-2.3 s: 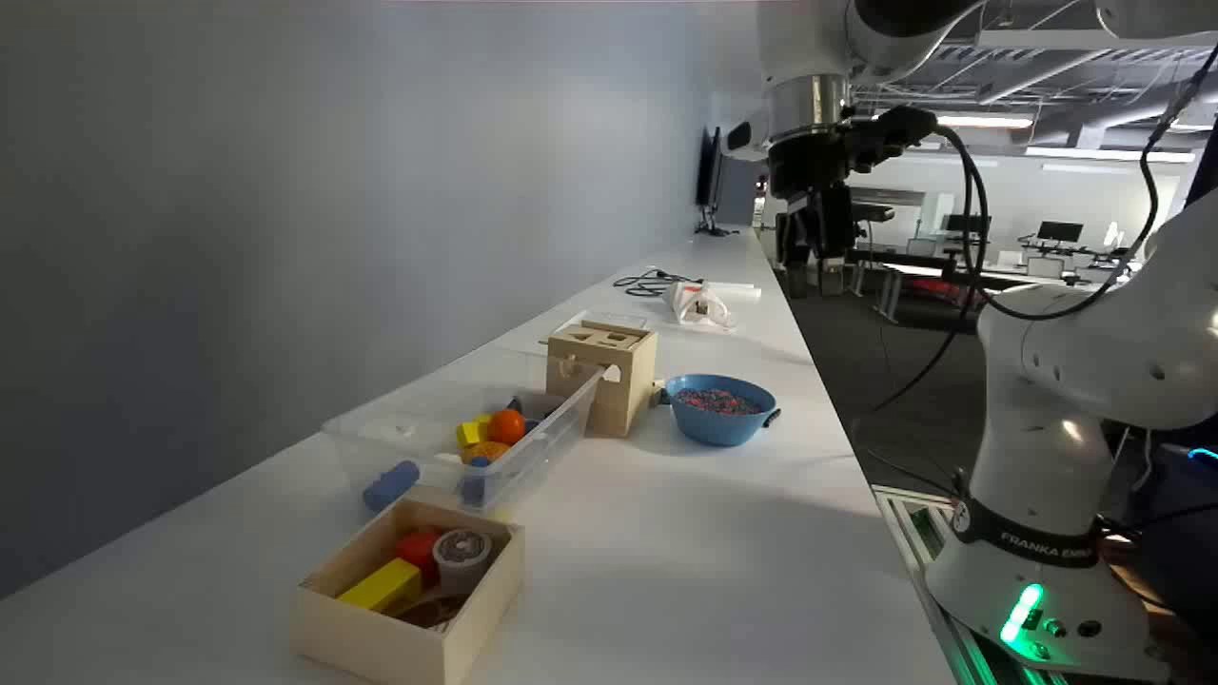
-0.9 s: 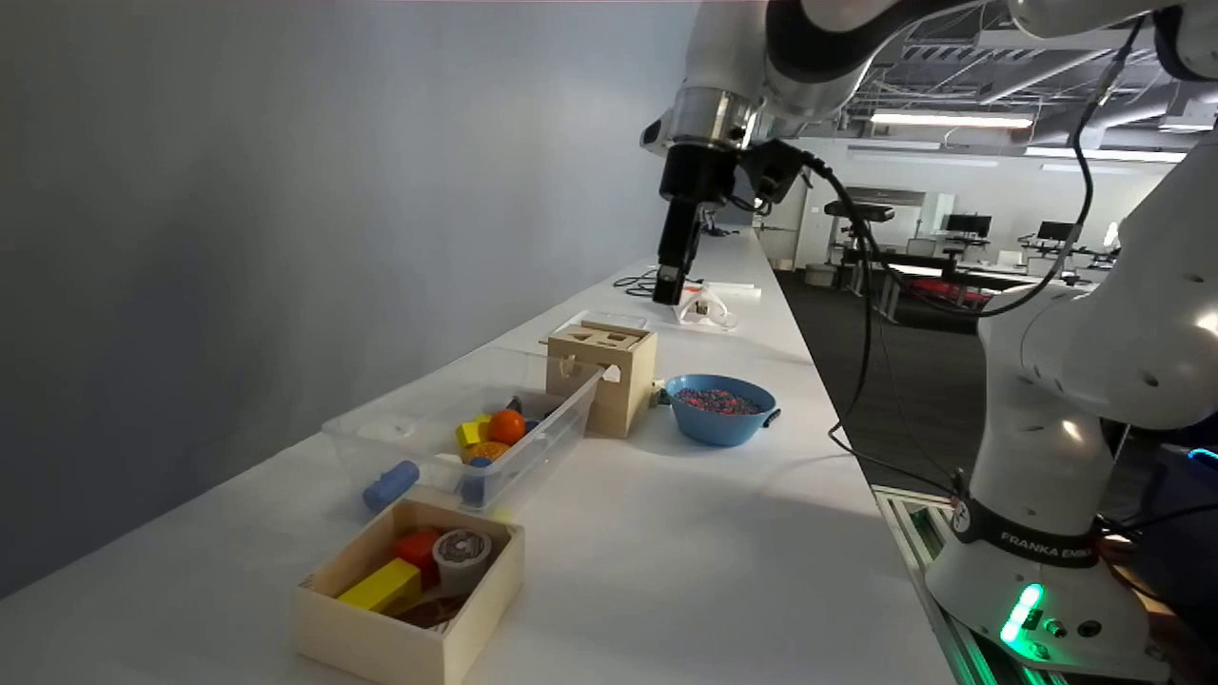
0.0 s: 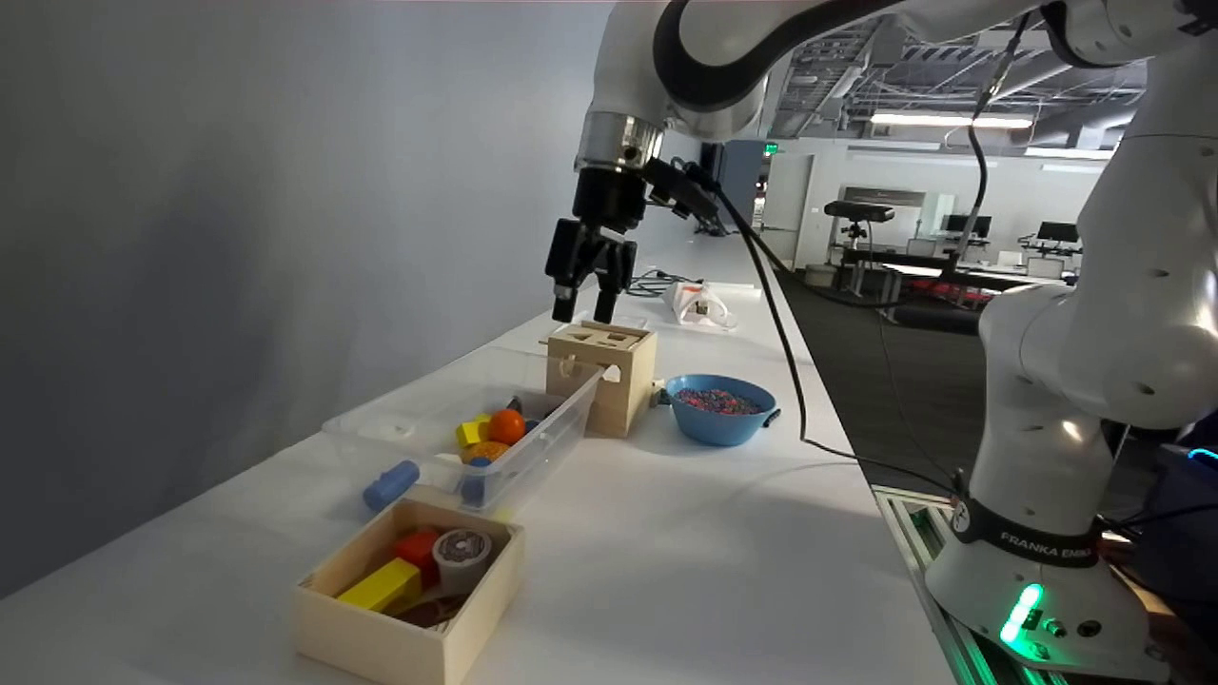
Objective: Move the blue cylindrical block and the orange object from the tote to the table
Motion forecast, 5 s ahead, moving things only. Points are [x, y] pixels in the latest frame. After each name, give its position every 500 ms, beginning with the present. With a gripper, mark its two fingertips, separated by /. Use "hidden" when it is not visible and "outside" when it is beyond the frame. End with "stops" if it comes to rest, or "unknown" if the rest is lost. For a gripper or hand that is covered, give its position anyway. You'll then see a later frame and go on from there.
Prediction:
orange ball: [506, 426] [506, 426] [506, 426] [508, 428] [510, 432] [512, 438] [502, 443] [486, 449] [470, 455] [454, 462] [453, 462]
gripper: [601, 321]/[564, 321] [545, 361]/[482, 363] [530, 411]/[465, 420] [544, 439]/[480, 460] [543, 458]/[481, 482] [540, 474]/[485, 497] [513, 476]/[490, 484] [478, 439]/[476, 440] [456, 374]/[453, 374] [449, 393]/[446, 392] [432, 427]/[428, 426]

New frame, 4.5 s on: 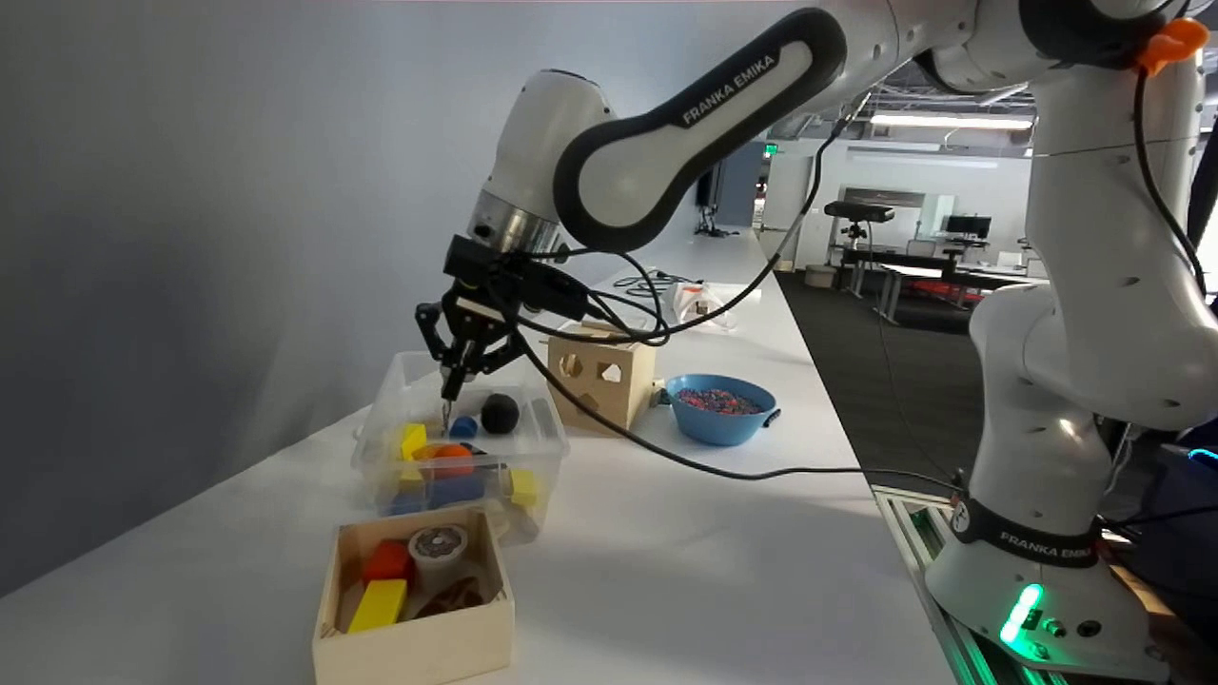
gripper: [450, 396]/[447, 395] [432, 430]/[427, 429] [459, 432]/[413, 423] [484, 407]/[405, 397] [484, 423]/[407, 415] [490, 466]/[417, 457] [456, 486]/[395, 474] [417, 480]/[391, 474] [397, 467]/[393, 466] [420, 450]/[405, 446] [451, 474]/[397, 459]

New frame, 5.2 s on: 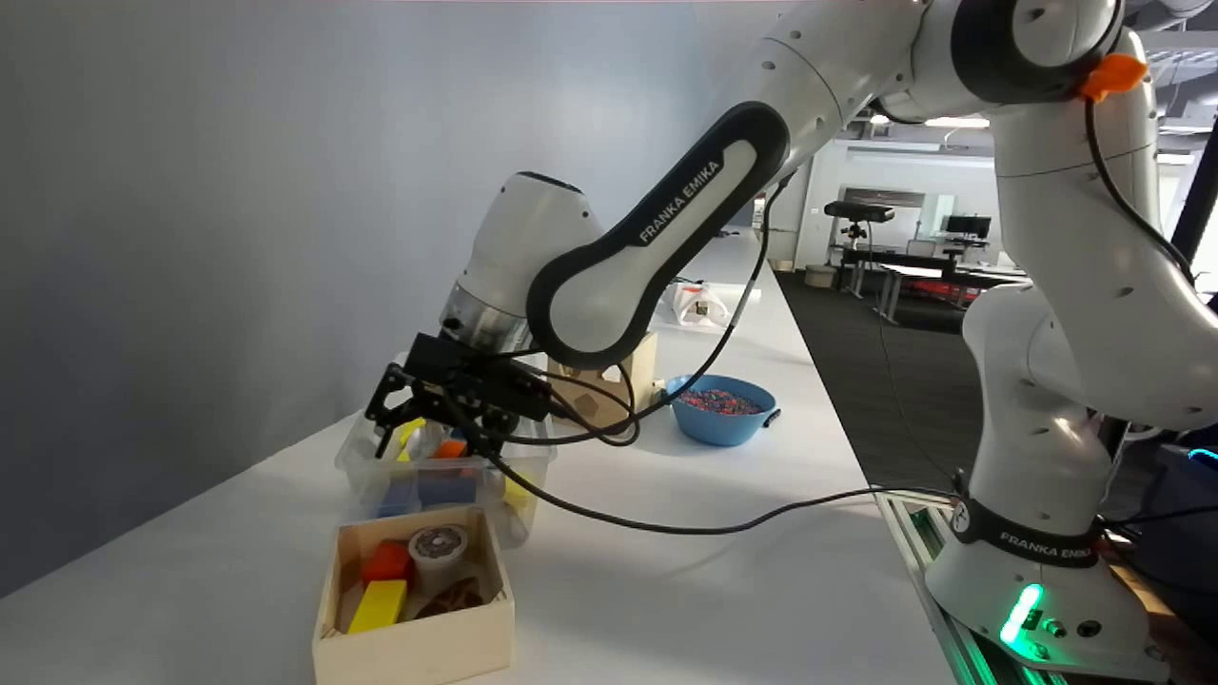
blue cylindrical block: [447, 489] [446, 489] [445, 489] [453, 487] [459, 485] [457, 485] [438, 485] [419, 483] [427, 465] [477, 425] [526, 385]
clear plastic tote: [449, 447] [442, 447] [434, 447] [434, 445] [440, 445] [439, 445] [426, 449] [414, 451] [420, 451] [452, 447] [484, 443]
gripper: [451, 473]/[383, 454] [453, 489]/[387, 476] [461, 486]/[388, 472] [480, 463]/[405, 452] [498, 469]/[424, 468] [496, 482]/[420, 484] [472, 502]/[402, 504] [452, 497]/[392, 498] [454, 478]/[397, 478] [504, 420]/[448, 419] [560, 390]/[511, 388]

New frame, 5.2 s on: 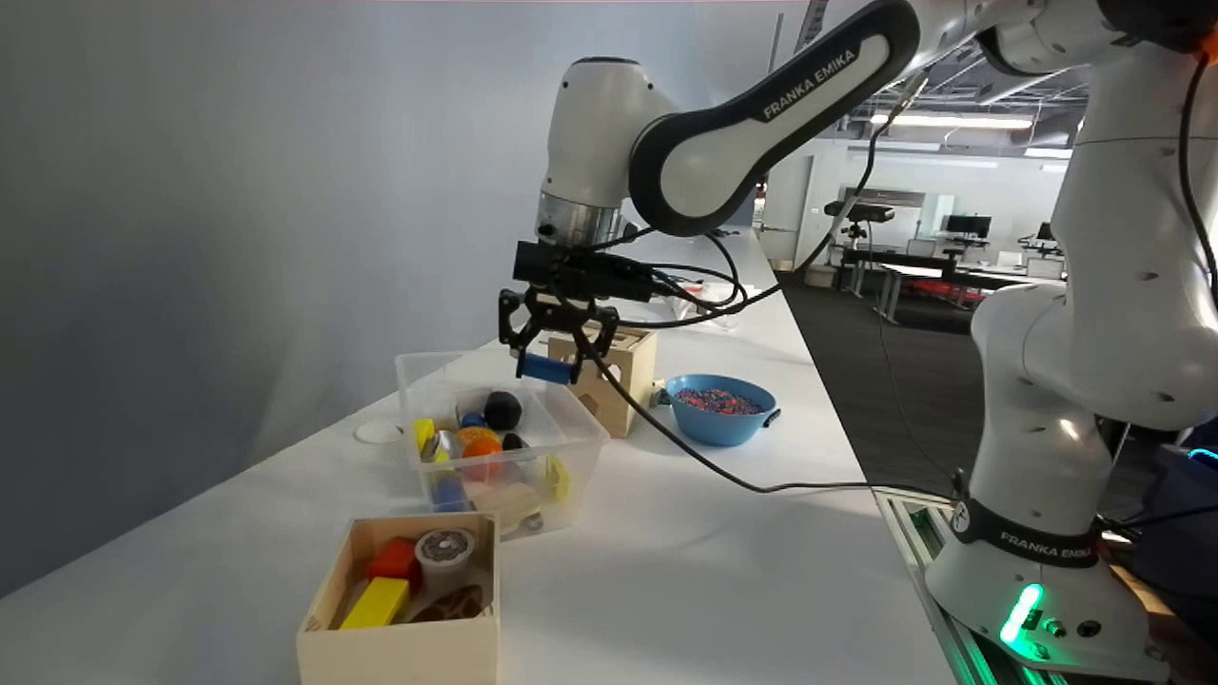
blue cylindrical block: [546, 369] [596, 364] [629, 427] [647, 434] [662, 433] stops
orange ball: [483, 455] [483, 455] [483, 455] [474, 458] [464, 462] [455, 464] [448, 462] [441, 461] [466, 435] [518, 387] [577, 371]
clear plastic tote: [497, 441] [497, 441] [497, 441] [481, 442] [463, 443] stops
gripper: [569, 380]/[521, 374] [613, 374]/[566, 365] [658, 403]/[612, 396] [622, 405]/[560, 388] [583, 382]/[516, 358] [531, 385]/[464, 358] [491, 450]/[425, 430] [461, 473]/[418, 463] [453, 456]/[410, 445] [512, 387]/[474, 372] [593, 378]/[556, 365]

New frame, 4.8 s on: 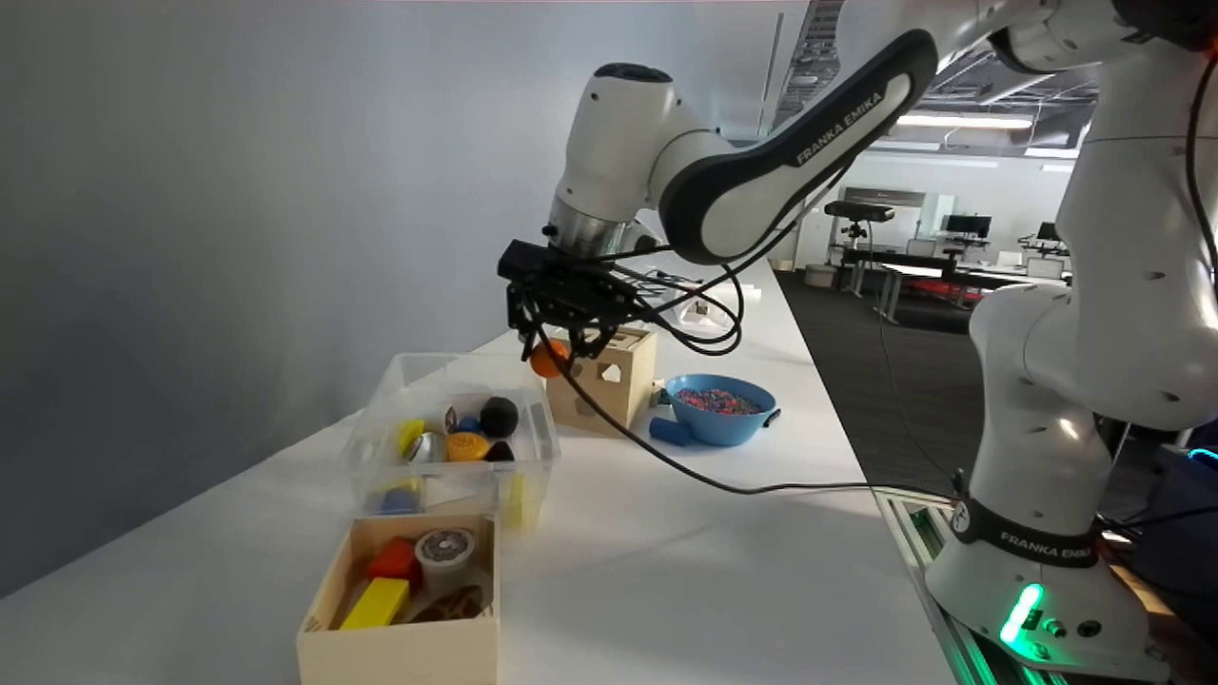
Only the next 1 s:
orange ball: [550, 358] [612, 391] [601, 432]
gripper: [562, 371]/[526, 357] [631, 402]/[594, 393] [625, 433]/[579, 419]

